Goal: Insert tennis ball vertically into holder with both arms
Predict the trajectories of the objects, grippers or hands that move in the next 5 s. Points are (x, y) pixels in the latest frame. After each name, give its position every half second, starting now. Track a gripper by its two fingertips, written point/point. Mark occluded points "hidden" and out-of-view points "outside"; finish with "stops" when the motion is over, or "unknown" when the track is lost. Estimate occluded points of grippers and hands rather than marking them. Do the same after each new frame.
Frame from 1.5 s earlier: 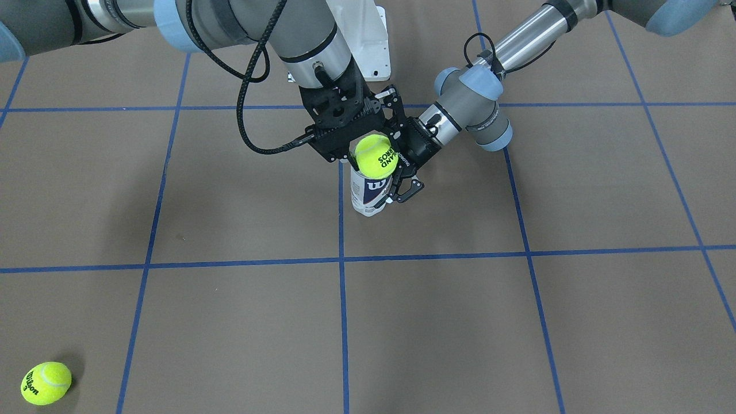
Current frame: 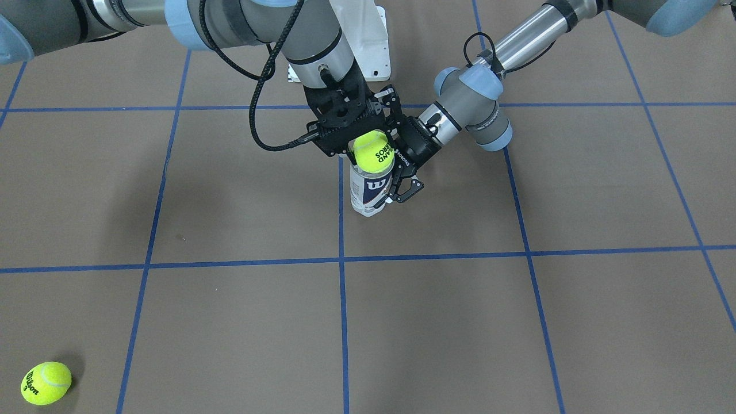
yellow tennis ball: (373, 152) (372, 165) (371, 179) (370, 193) stops
robot's right gripper: (391, 147)/(358, 162) (392, 145)/(358, 161) (396, 132)/(350, 153) (396, 130)/(348, 152) (394, 129)/(346, 151) (387, 129)/(340, 151) (359, 137)/(311, 156) (301, 184)/(250, 200) (215, 258)/(157, 271) (114, 328)/(48, 340) (79, 361)/(14, 372)

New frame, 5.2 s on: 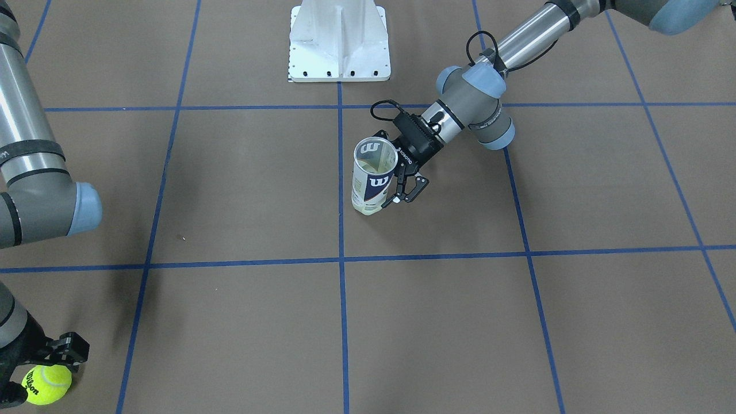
yellow tennis ball: (46, 383) (46, 383) (46, 383) (46, 383) (45, 389) (49, 392) (139, 344) (225, 290) (302, 229) (380, 169) (383, 159)
robot's right gripper: (69, 372)/(5, 383) (67, 377)/(4, 387) (71, 378)/(10, 388) (69, 379)/(11, 389) (55, 397)/(8, 406) (72, 390)/(21, 402) (141, 351)/(95, 360) (280, 267)/(239, 276) (372, 191)/(332, 203) (404, 156)/(368, 167) (401, 139)/(366, 149)

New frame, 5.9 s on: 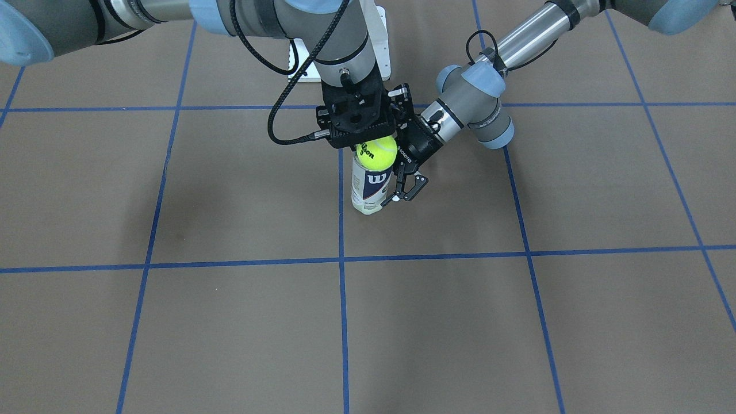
yellow tennis ball: (376, 151) (376, 160) (377, 170) stops
robot's left gripper: (380, 205)/(355, 174) (380, 205)/(355, 174) (383, 206)/(357, 175) (402, 200)/(376, 169) (438, 184)/(411, 152) (503, 194)/(471, 159) (604, 218)/(562, 184) (640, 240)/(591, 210) (678, 260)/(624, 234) outside/(687, 229) outside
robot's right gripper: (397, 138)/(358, 148) (401, 132)/(352, 145) (398, 121)/(348, 135) (388, 128)/(337, 140) (355, 155)/(303, 164) (242, 210)/(186, 217) (83, 250)/(20, 260) outside outside outside outside

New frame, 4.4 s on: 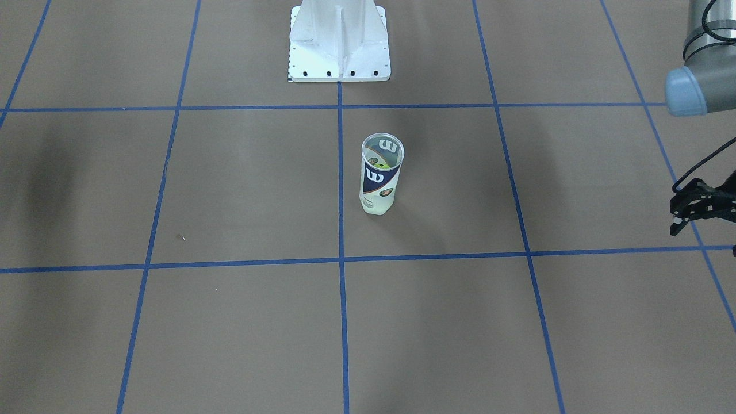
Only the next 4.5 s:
robot's left gripper: (734, 253)/(675, 233) outside outside outside outside outside outside stops

